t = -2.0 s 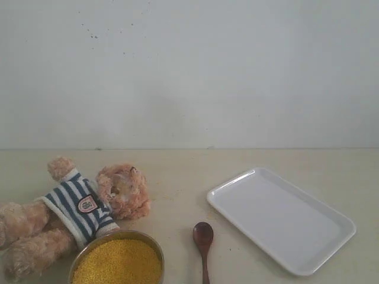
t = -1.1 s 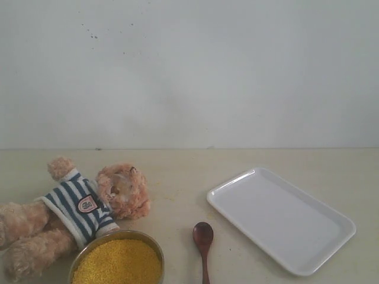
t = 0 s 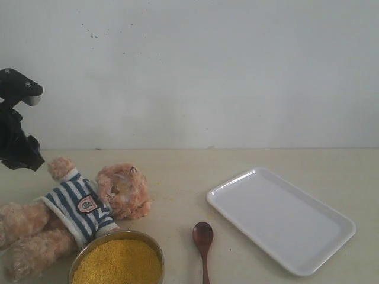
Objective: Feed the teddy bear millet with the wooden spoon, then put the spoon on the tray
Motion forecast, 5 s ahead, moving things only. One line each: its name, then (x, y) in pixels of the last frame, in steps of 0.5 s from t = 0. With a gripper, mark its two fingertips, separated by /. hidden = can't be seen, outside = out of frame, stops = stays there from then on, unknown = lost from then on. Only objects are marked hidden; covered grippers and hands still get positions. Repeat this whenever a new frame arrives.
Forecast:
teddy bear in striped sweater: (69, 217) (69, 217) (82, 215) (74, 193) (56, 179) (46, 191) (48, 175) (47, 164) (48, 165) (49, 169) (50, 173)
robot's left gripper: (23, 148)/(47, 165) (36, 158)/(79, 177) (67, 201)/(101, 220) (82, 205)/(91, 209) (45, 150)/(54, 146) (30, 189)/(35, 179) (31, 178)/(35, 169) (30, 168)/(33, 158) (30, 169)/(34, 159) (31, 170)/(34, 161) (31, 174)/(35, 165)
robot's right gripper: outside outside outside outside outside outside outside outside outside outside (292, 139)/(292, 139)

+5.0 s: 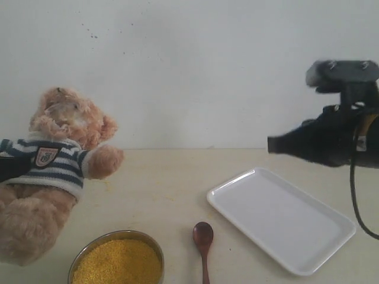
teddy bear in striped sweater: (50, 173) (50, 172) (50, 173) (50, 173) (50, 172) (50, 175) (50, 175) (51, 175) (49, 177) (42, 186) (40, 197)
dark wooden spoon: (204, 256) (204, 256) (204, 256) (204, 256) (204, 256) (204, 257) (215, 247) (239, 213) (265, 190) hidden hidden
robot's left gripper: (31, 174)/(35, 165) (31, 172)/(35, 164) (31, 173)/(35, 164) (31, 171)/(34, 162) (31, 172)/(35, 164) (31, 173)/(35, 165) (32, 173)/(36, 165) (33, 172)/(37, 164) (33, 175)/(37, 167) (12, 187)/(20, 179) (19, 197)/(27, 191)
robot's right gripper: (292, 139)/(292, 139) (333, 180)/(333, 180) (280, 250)/(280, 250) outside/(231, 278) (190, 266)/(216, 251) outside/(218, 279) outside (235, 240)/(242, 236) (272, 220)/(277, 211) (168, 236)/(169, 223) (160, 247)/(159, 236)

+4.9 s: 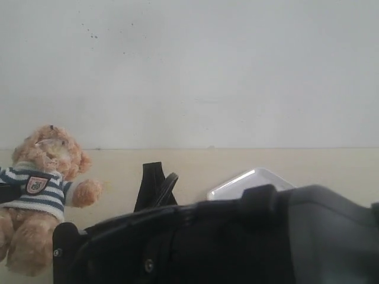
teddy bear in striped sweater: (39, 198) (43, 194) (47, 191) (47, 191) (47, 191) (49, 194) (53, 212) (56, 229) (55, 227) (54, 217) (53, 203)
dark wooden spoon: hidden hidden hidden hidden (167, 268) (180, 250) (151, 208) (118, 171) hidden hidden (148, 160)
robot's left gripper: (16, 198)/(23, 191) (34, 183)/(39, 177) (30, 185)/(36, 180) (30, 184)/(36, 179) (30, 184)/(36, 179) (32, 187)/(38, 181) (41, 239)/(46, 228) (47, 234)/(51, 223) (47, 231)/(51, 220) (47, 226)/(51, 215) (45, 202)/(48, 192)
robot's right gripper: (164, 244)/(163, 233) (184, 238)/(184, 228) (157, 267)/(157, 256) (167, 282)/(167, 271) (177, 281)/(178, 269) (197, 274)/(200, 263) (157, 175)/(163, 167) (130, 192)/(134, 184) (133, 175)/(134, 166) (150, 170)/(152, 161) (184, 179)/(188, 170)

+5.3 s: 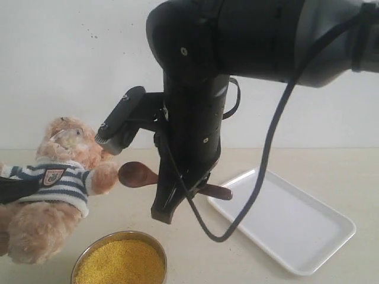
teddy bear in striped sweater: (52, 191) (45, 185) (45, 185) (45, 185) (45, 185) (46, 183) (48, 190) (55, 220) (55, 216) (54, 211) (54, 210)
dark wooden spoon: (170, 182) (172, 234) (163, 248) (154, 262) (145, 276) (147, 270) (162, 243) (138, 186) (104, 156) (116, 171) hidden
robot's left gripper: (41, 197)/(44, 188) (28, 189)/(34, 180) (28, 189)/(34, 181) (28, 189)/(34, 181) (28, 189)/(34, 181) (30, 187)/(35, 179) (33, 192)/(38, 184) (42, 226)/(47, 217) (44, 221)/(48, 211) (44, 215)/(48, 205) (44, 214)/(48, 204)
robot's right gripper: (186, 195)/(189, 186) (190, 246)/(192, 236) (181, 261)/(182, 251) (164, 281)/(165, 270) outside/(163, 276) (165, 281)/(168, 270) (179, 262)/(183, 254) (145, 192)/(150, 185) (125, 176)/(130, 169) (127, 184)/(129, 176) (135, 159)/(137, 150)

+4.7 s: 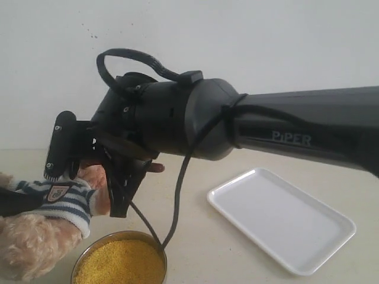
teddy bear in striped sweater: (54, 209) (54, 210) (53, 207) (51, 200) (49, 195) (49, 195) (49, 195) (49, 196) (52, 203) (52, 207) (52, 210)
dark wooden spoon: (114, 163) hidden (159, 143) (160, 212) (154, 272) (149, 264) (158, 248) (164, 243) (165, 237) (164, 214) (140, 180)
robot's left gripper: (44, 214)/(48, 204) (44, 214)/(48, 204) (44, 213)/(47, 203) (43, 207)/(46, 197) (34, 203)/(39, 193) (34, 202)/(39, 193) (34, 202)/(39, 193) (35, 202)/(40, 193) (43, 207)/(47, 198) (45, 206)/(49, 197) (39, 214)/(44, 205)
robot's right gripper: (127, 170)/(128, 162) (142, 158)/(144, 150) (174, 153)/(176, 145) (189, 246)/(191, 236) outside/(173, 273) outside/(161, 276) (174, 262)/(179, 254) (178, 260)/(182, 251) (178, 252)/(182, 243) (182, 239)/(187, 232) (134, 185)/(141, 179)

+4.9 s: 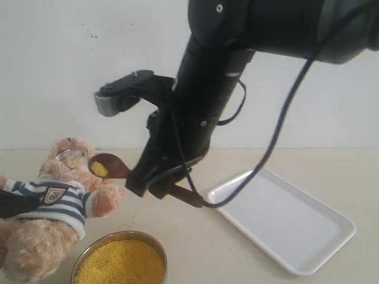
dark wooden spoon: (142, 180) (130, 180) (118, 180) (109, 178) (110, 168) (111, 158) (108, 155) (120, 152) (192, 155) (265, 157) (302, 162)
robot's left gripper: (39, 213)/(44, 204) (43, 222)/(47, 213) (42, 223)/(47, 214) (41, 219)/(46, 210) (40, 218)/(45, 209) (40, 218)/(45, 209) (39, 217)/(44, 208) (38, 217)/(43, 208) (41, 216)/(46, 206) stops
robot's right gripper: (153, 196)/(159, 190) (115, 173)/(121, 168) (127, 188)/(133, 183) (125, 192)/(130, 185) (127, 180)/(131, 172) (128, 168)/(131, 160) (120, 166)/(123, 158) (128, 164)/(132, 156) (171, 130)/(178, 126) (309, 150)/(316, 146) (306, 172)/(313, 170)

